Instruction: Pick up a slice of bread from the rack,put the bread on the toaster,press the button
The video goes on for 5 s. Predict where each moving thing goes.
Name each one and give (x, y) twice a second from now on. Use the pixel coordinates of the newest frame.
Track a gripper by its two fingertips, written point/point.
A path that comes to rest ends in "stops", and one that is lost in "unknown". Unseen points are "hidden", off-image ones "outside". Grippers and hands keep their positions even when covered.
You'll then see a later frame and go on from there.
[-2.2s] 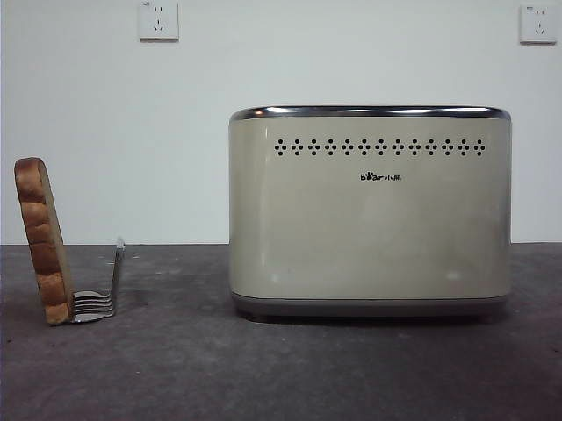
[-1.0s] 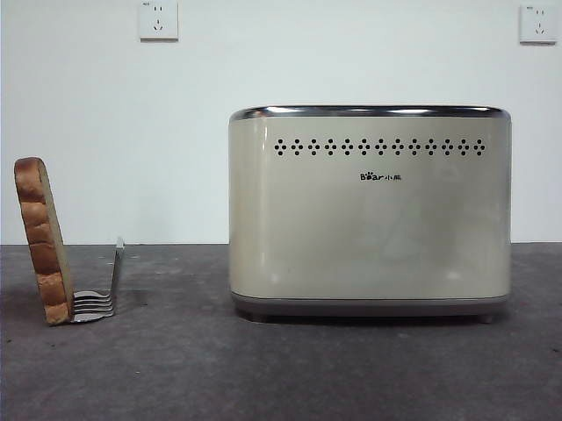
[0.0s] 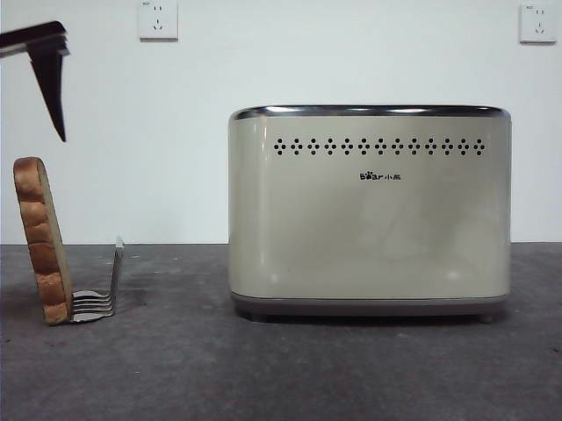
slice of bread: (45, 240) (45, 240) (44, 240) (50, 224) (90, 132) (164, 0) (303, 1) (341, 28) (347, 70) (353, 95) (359, 111)
left gripper: (65, 142)/(0, 163) (66, 170)/(1, 186) (48, 185)/(10, 191) (52, 177)/(26, 167) (64, 132)/(37, 122) outside outside outside (331, 34)/(332, 31) (346, 73)/(348, 69) (351, 77)/(358, 72)

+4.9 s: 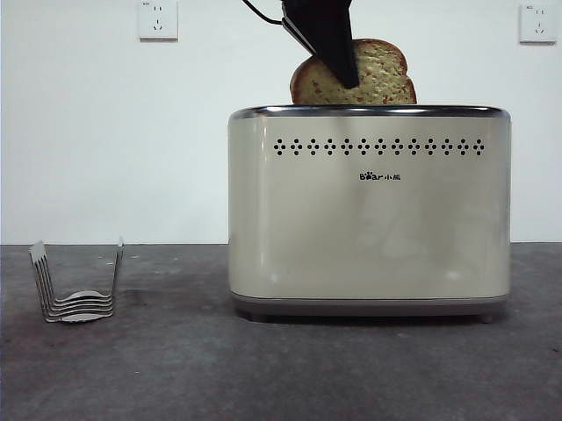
slice of bread: (357, 110) (367, 118) (367, 118) (367, 118) (367, 119) (367, 132) (367, 164) (367, 174) (367, 174) (367, 174) (366, 133)
left gripper: (352, 87)/(355, 83) (349, 39)/(372, 28) outside outside outside outside outside outside outside outside outside
right gripper: outside outside outside (505, 119)/(507, 122) (499, 145)/(501, 147) (499, 175)/(501, 179) (499, 205)/(501, 208) (499, 222)/(501, 225) (499, 223)/(501, 225) (500, 221)/(502, 224) (502, 165)/(504, 168)

